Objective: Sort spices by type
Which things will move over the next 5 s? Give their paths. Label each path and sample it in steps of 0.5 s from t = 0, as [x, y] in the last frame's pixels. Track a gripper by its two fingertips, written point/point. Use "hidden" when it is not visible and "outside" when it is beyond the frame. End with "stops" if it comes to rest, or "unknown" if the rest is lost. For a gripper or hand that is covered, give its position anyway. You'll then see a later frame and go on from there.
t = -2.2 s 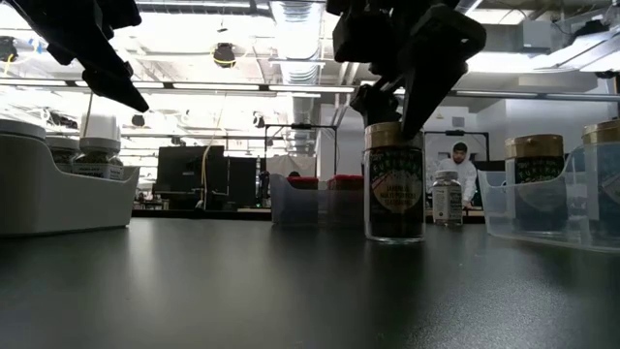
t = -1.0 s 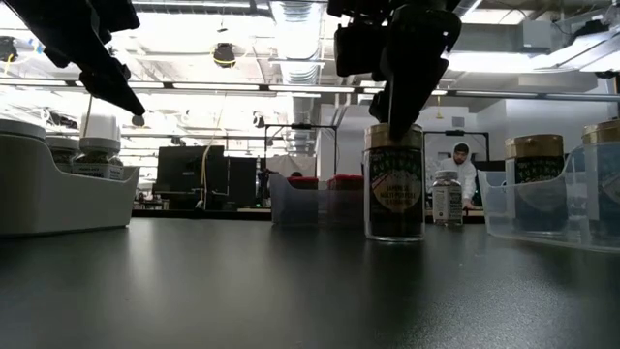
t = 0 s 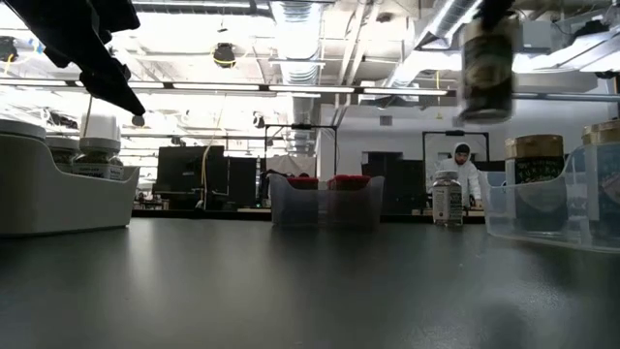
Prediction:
dark spice jar with gold lid: [487, 70] [547, 95] [569, 136] [570, 171] [572, 180] stops
robot's left gripper: [144, 112]/[124, 85] [144, 112]/[125, 84] [143, 112]/[125, 84] [144, 112]/[125, 84] [144, 112]/[125, 84] [143, 112]/[125, 85] [142, 113]/[125, 85] [138, 115]/[130, 82] [145, 114]/[138, 86] [149, 112]/[145, 89] [149, 112]/[147, 90]
robot's right gripper: [476, 35]/[474, 65] [556, 36]/[537, 70] [569, 86]/[548, 113] [575, 121]/[548, 143] [576, 121]/[545, 143] [580, 116]/[544, 142] [561, 39]/[530, 82] [527, 57]/[509, 90] [442, 70]/[448, 89] [413, 99]/[421, 106] [445, 141]/[431, 142]

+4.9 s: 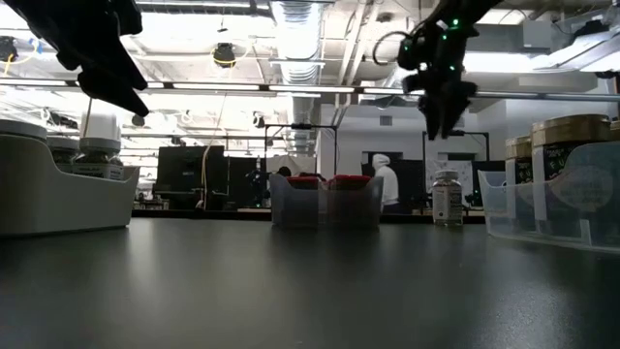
bagel seasoning jar with white lid: [448, 199] [448, 199] [448, 199] [448, 199] [448, 199] [449, 191] [447, 151] [432, 106] [369, 71] [340, 104] [321, 155]
robot's right gripper: [438, 137]/[428, 138] [462, 154]/[435, 155] [458, 170]/[430, 166] [463, 180]/[434, 179] [464, 193]/[436, 192] [459, 193]/[443, 192] [450, 155]/[441, 155] [437, 101]/[433, 105] [382, 60]/[384, 75] [305, 58]/[311, 76] [320, 147]/[329, 157]

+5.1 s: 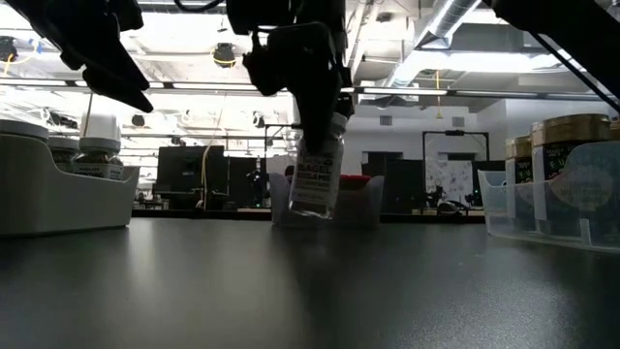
bagel seasoning jar with white lid: [318, 165] [312, 172] [305, 178] [299, 185] [299, 185] [299, 185] [299, 185] [299, 185] [299, 185] [299, 185] [299, 162]
robot's left gripper: [153, 109]/[149, 90] [153, 109]/[149, 90] [153, 109]/[149, 90] [153, 109]/[149, 90] [173, 92]/[164, 67] [229, 72]/[217, 40] [286, 86]/[281, 61] [329, 114]/[319, 91] [315, 177]/[297, 165] [315, 182]/[300, 176] [313, 181]/[306, 177]
robot's right gripper: [323, 151]/[333, 160] [308, 148]/[321, 159] [298, 146]/[312, 158] [294, 143]/[311, 158] [312, 29]/[328, 59] [375, 1]/[389, 15] outside/[468, 34] [506, 27]/[507, 72] [521, 33]/[518, 74] stops

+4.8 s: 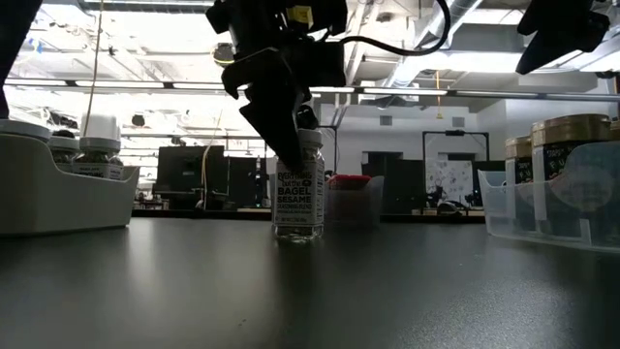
bagel seasoning jar with white lid: [299, 185] [298, 126] [296, 67] [166, 74] [57, 89] [43, 131] [56, 143] [54, 171] [60, 177] stops
robot's left gripper: [315, 181]/[303, 177] [314, 174]/[310, 170] [308, 77]/[305, 58] [165, 68]/[149, 47] [79, 92]/[47, 76] [62, 128]/[25, 118] [75, 134]/[45, 125] [70, 164]/[41, 159] [76, 170]/[46, 169] [80, 170]/[51, 169] [75, 171]/[45, 172]
robot's right gripper: [520, 35]/[518, 74] [518, 34]/[516, 74] [517, 31]/[515, 72] [501, 22]/[504, 68] [450, 28]/[467, 70] [447, 30]/[466, 72] [433, 45]/[456, 81] stops

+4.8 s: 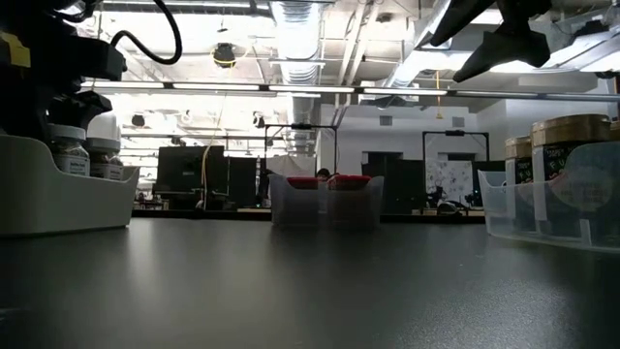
robot's left gripper: [80, 170]/[50, 169] [74, 172]/[41, 172] [79, 167]/[46, 166] [70, 138]/[39, 134] [96, 85]/[63, 70] [137, 72]/[111, 54] [155, 62]/[136, 45] [153, 69]/[132, 48] [161, 81]/[141, 60] [161, 105]/[139, 88] [161, 105]/[139, 89]
robot's right gripper: [432, 46]/[455, 81] [432, 46]/[455, 81] [432, 46]/[455, 81] [432, 45]/[454, 81] [432, 44]/[454, 80] [432, 45]/[454, 81] [429, 48]/[452, 83] [428, 53]/[449, 85] [428, 54]/[448, 84] [428, 53]/[447, 84] [443, 65]/[452, 86]

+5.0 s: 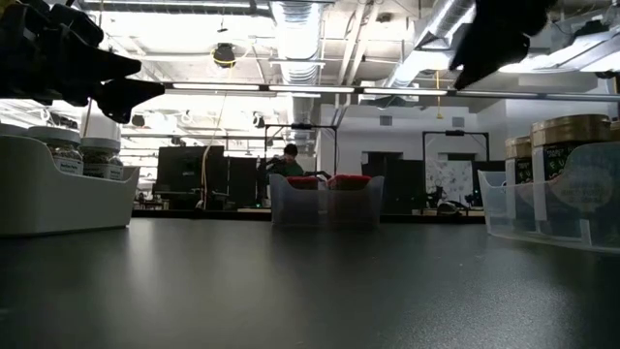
robot's right gripper: [443, 65]/[452, 86] [446, 105]/[444, 111] [459, 91]/[448, 107] [491, 69]/[469, 96] [502, 91]/[478, 115] [520, 80]/[487, 108] [515, 85]/[485, 111] [515, 86]/[485, 112] [513, 90]/[484, 115] [511, 111]/[483, 132] [511, 111]/[483, 132]

